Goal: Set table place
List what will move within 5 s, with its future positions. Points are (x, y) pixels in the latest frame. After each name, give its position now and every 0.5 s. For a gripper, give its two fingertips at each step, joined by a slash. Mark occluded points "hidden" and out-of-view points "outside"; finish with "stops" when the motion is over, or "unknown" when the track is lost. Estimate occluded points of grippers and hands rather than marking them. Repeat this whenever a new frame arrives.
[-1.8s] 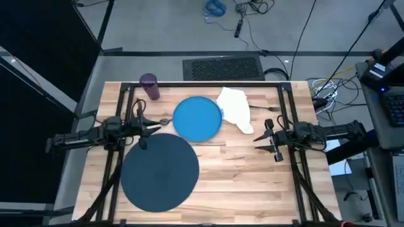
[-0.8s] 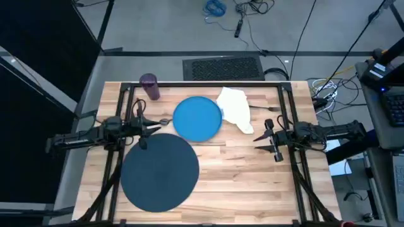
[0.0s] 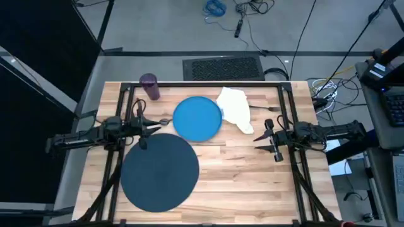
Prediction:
dark round placemat: (160, 172) (160, 172) (160, 172) (160, 172) (160, 172) (160, 172) (160, 172) (160, 172) (160, 172) (160, 172) (166, 182)
left gripper: (161, 122)/(162, 127) (161, 122)/(161, 127) (155, 116)/(155, 121) (151, 99)/(153, 104) (151, 76)/(155, 83) (164, 98)/(167, 102) (153, 125)/(156, 128) (150, 131)/(152, 137) (151, 133)/(153, 139) (154, 134)/(155, 140) (159, 145)/(160, 148)
right gripper: (253, 141)/(254, 148) (253, 140)/(255, 147) (258, 134)/(259, 141) (261, 115)/(261, 122) (263, 90)/(261, 98) (232, 103)/(230, 110) (217, 129)/(217, 136) (214, 133)/(214, 140) stops

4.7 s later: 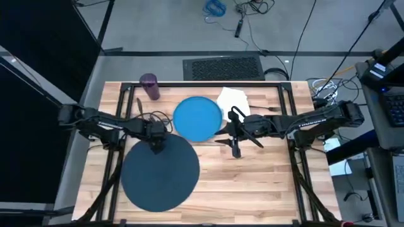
dark round placemat: (160, 172) (170, 189) (172, 191) (176, 192) (182, 191) (190, 186) (196, 182) stops
left gripper: (155, 136)/(156, 139) (162, 151)/(162, 154) (166, 153)/(167, 156) (171, 156)/(172, 158) (177, 156)/(178, 159) (187, 150)/(188, 153) (196, 145)/(197, 149) (196, 139)/(197, 145) (182, 129)/(185, 136) (170, 112)/(175, 118) (165, 103)/(172, 108)
right gripper: (215, 134)/(214, 141) (215, 134)/(214, 141) (215, 134)/(214, 141) (215, 134)/(214, 142) (216, 134)/(215, 142) (217, 130)/(216, 137) (220, 126)/(220, 133) (224, 125)/(223, 132) stops

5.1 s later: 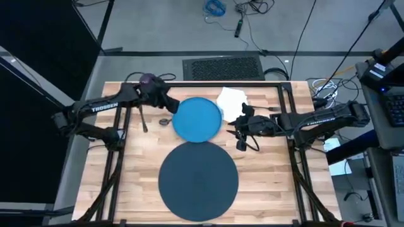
blue plate: (197, 120) (197, 120) (197, 120) (197, 120) (199, 120) (198, 129) (203, 129) (186, 172) (191, 192) (197, 193) (198, 191)
left gripper: (164, 101)/(172, 106) (170, 107)/(177, 112) (174, 110)/(181, 115) (175, 112)/(182, 117) (179, 113)/(181, 115) (180, 114)/(182, 116) (180, 110)/(182, 112) (172, 144)/(174, 146) (178, 166)/(180, 168) (184, 166)/(186, 168) (186, 163)/(187, 168)

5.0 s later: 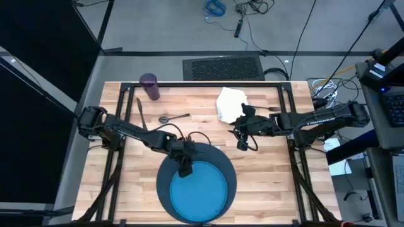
white napkin: (235, 109) (235, 109) (235, 109) (235, 109) (235, 109) (235, 109) (235, 109) (235, 109) (234, 109) (233, 107) (226, 105)
left gripper: (186, 163)/(187, 168) (189, 154)/(191, 161) (199, 135)/(198, 141) (213, 114)/(211, 120) (221, 107)/(222, 113) (225, 109)/(225, 115) (225, 109)/(225, 115) (225, 109)/(225, 115) (225, 109)/(225, 115) (224, 109)/(225, 115) (220, 103)/(223, 109)
right gripper: (229, 124)/(227, 131) (228, 124)/(227, 131) (230, 122)/(229, 129) (236, 113)/(236, 120) (246, 105)/(246, 114) (250, 104)/(250, 113) (249, 105)/(250, 115) (244, 107)/(245, 117) (242, 108)/(243, 114) (241, 108)/(242, 110) (234, 101)/(234, 103)

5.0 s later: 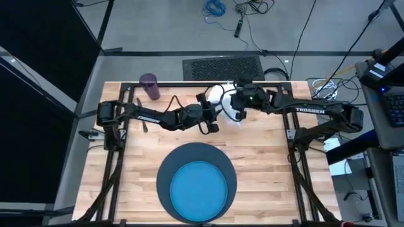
white napkin: (226, 105) (227, 113) (225, 109) (223, 105) (221, 104) (218, 102) (217, 100) (217, 98) (216, 98) (214, 99) (212, 100)
left gripper: (220, 103)/(223, 109) (223, 107)/(226, 113) (221, 110)/(225, 116) (221, 111)/(225, 118) (221, 112)/(226, 119) (219, 106)/(224, 113) (219, 104)/(223, 110) (219, 104)/(223, 109) stops
right gripper: (234, 101)/(234, 103) (231, 106)/(231, 108) (229, 103)/(229, 106) (229, 100)/(229, 103) (227, 100)/(227, 102) (225, 98)/(225, 101) (224, 97)/(224, 99) (224, 96)/(224, 98) (222, 96)/(222, 99) (220, 97)/(220, 99) (217, 97)/(217, 100)

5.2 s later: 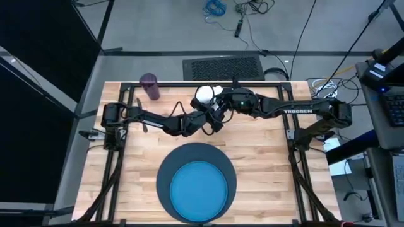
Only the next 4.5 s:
white napkin: (211, 100) (211, 103) (222, 105) (216, 125) stops
left gripper: (217, 103)/(221, 107) (210, 110)/(216, 115) (195, 115)/(203, 120) (194, 114)/(202, 119) (198, 117)/(205, 122) (203, 120)/(208, 125) stops
right gripper: (216, 98)/(216, 100) (217, 100)/(217, 102) (225, 103)/(225, 106) (218, 120)/(219, 123) (223, 118)/(224, 125) (229, 116)/(230, 128) (228, 120)/(230, 131) (226, 122)/(227, 131) (225, 122)/(225, 126) (223, 120)/(223, 122)

